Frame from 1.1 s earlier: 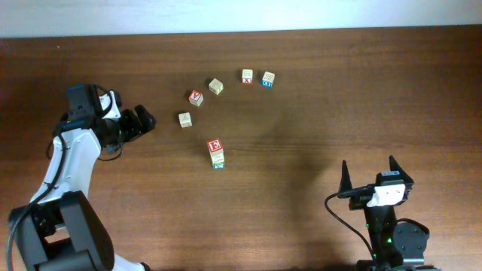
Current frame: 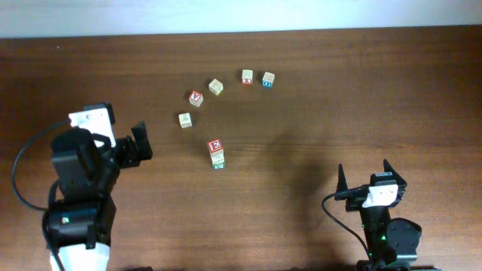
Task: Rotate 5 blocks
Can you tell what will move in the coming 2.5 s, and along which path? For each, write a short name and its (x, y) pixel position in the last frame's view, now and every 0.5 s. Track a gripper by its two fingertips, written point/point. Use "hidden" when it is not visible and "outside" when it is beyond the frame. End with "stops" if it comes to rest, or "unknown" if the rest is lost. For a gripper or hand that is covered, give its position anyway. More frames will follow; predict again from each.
robot's left gripper: (101, 128)/(143, 122) (108, 160)/(151, 155) (115, 172)/(156, 167) (110, 170)/(153, 166) (119, 172)/(161, 170) (119, 172)/(161, 171)

